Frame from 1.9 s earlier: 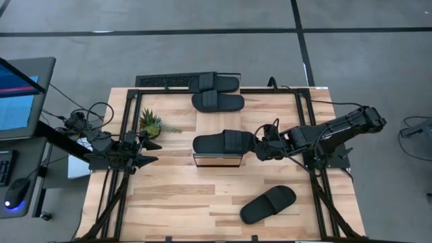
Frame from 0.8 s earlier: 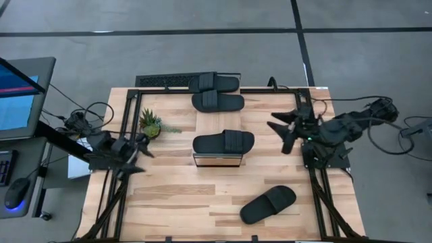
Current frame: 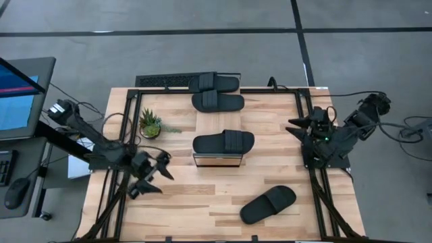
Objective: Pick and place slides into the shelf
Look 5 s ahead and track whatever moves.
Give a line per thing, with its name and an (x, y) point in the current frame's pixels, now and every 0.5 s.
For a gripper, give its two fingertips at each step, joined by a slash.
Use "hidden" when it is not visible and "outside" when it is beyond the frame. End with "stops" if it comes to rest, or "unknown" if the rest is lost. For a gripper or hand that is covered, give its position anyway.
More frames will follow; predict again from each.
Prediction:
robot's left gripper: (173, 179)/(162, 191) (198, 199)/(189, 213) (189, 188)/(180, 203) (169, 171)/(160, 185) (161, 168)/(152, 182) stops
robot's right gripper: (286, 128)/(288, 122) (289, 133)/(291, 126) (296, 157)/(296, 153) (295, 173)/(297, 169) (289, 194)/(291, 189) (284, 191)/(286, 186) (293, 192)/(297, 187) (289, 193)/(293, 189) (289, 195)/(292, 191) (290, 190)/(290, 190) (295, 192)/(295, 192)

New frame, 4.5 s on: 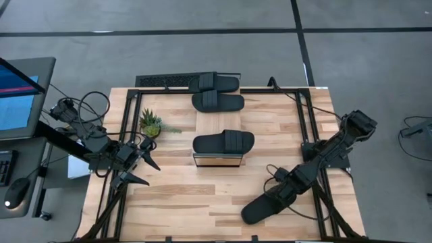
black slide sandal: (269, 204) (268, 204) (268, 204) (265, 204) (257, 204) (252, 202) (257, 198) (262, 195) stops
robot's left gripper: (160, 170)/(150, 184) (160, 170)/(150, 184) (160, 171)/(151, 184) (161, 172)/(151, 185) (160, 182)/(148, 195) (180, 168)/(175, 181) (188, 179)/(182, 191) (189, 182)/(182, 194) (187, 187)/(179, 199) stops
robot's right gripper: (290, 190)/(290, 190) (295, 192)/(295, 192) (293, 196)/(293, 196) (291, 192)/(291, 192) (284, 194)/(284, 194) (275, 183)/(275, 183) (278, 179)/(278, 179) (290, 170)/(290, 170) (282, 172)/(287, 167) (281, 173)/(288, 168) (278, 180)/(284, 175)

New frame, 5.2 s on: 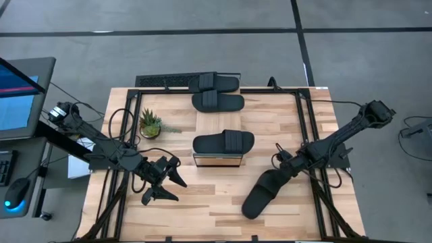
black slide sandal: (264, 193) (264, 193) (264, 194) (263, 189) (256, 166) (248, 144) (247, 134) (246, 131) (246, 134) stops
robot's left gripper: (187, 187)/(179, 199) (187, 187)/(179, 199) (186, 188)/(179, 200) (187, 186)/(180, 198) (192, 164)/(188, 180) (198, 135)/(196, 146) (208, 140)/(203, 143) (215, 145)/(214, 150) (215, 149)/(214, 154) (211, 147)/(211, 152) (211, 144)/(211, 148)
robot's right gripper: (280, 179)/(282, 177) (281, 178)/(281, 177) (281, 177)/(281, 176) (285, 170)/(286, 170) (281, 149)/(281, 149) (275, 129)/(276, 129) (274, 119)/(275, 119) (273, 117)/(273, 117) (273, 120)/(273, 120) stops

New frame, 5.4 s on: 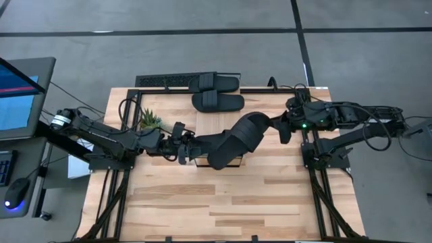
black slide sandal: (239, 140) (231, 136) (227, 130) (226, 129) (226, 128) (226, 126) (219, 125) (210, 123) (200, 115) (208, 116) (211, 114)
robot's left gripper: (211, 143)/(211, 148) (211, 143)/(211, 148) (212, 143)/(212, 147) (212, 139)/(211, 142) (212, 140)/(212, 140) (212, 139)/(212, 140) (208, 136)/(208, 137) (194, 133)/(194, 133) (180, 121)/(180, 121) (188, 121)/(189, 121) (190, 116)/(191, 117)
robot's right gripper: (265, 122)/(265, 121) (257, 118)/(257, 117) (253, 112)/(253, 111) (253, 111)/(253, 111) (253, 111)/(253, 111) (251, 112)/(254, 108) (259, 118)/(265, 106) (276, 111)/(283, 100) (285, 119)/(294, 108) stops

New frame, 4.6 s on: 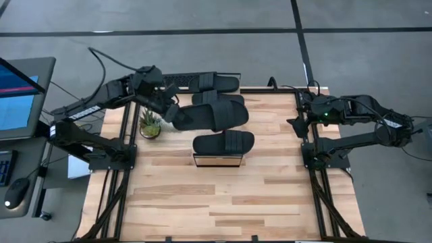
black slide sandal: (211, 116) (212, 114) (212, 112) (213, 110) (216, 110) (218, 112) (218, 115) (218, 119) (220, 124) stops
robot's left gripper: (191, 121)/(191, 122) (189, 114)/(189, 114) (188, 118)/(188, 118) (197, 117)/(197, 116) (201, 116)/(202, 116) (202, 116)/(202, 116) (202, 119)/(203, 119) (205, 127)/(205, 127) (205, 130)/(206, 130) stops

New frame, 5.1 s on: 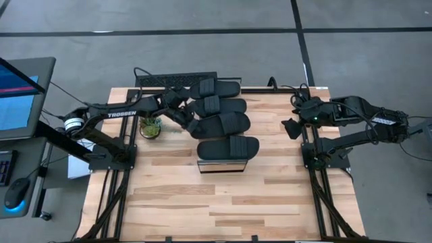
robot's left gripper: (203, 131)/(206, 133) (202, 131)/(204, 134) (199, 120)/(202, 122) (194, 105)/(197, 105) (183, 88)/(180, 92) (138, 92)/(129, 105) (133, 84)/(129, 98) (141, 83)/(142, 96) stops
robot's right gripper: (281, 122)/(291, 112) (282, 121)/(292, 111) (282, 121)/(292, 111) (279, 116)/(290, 108) (266, 109)/(279, 102) (257, 112)/(264, 107) (252, 100)/(252, 100) (254, 100)/(254, 100) (249, 114)/(249, 114) (247, 111)/(247, 111) (245, 112)/(245, 112)

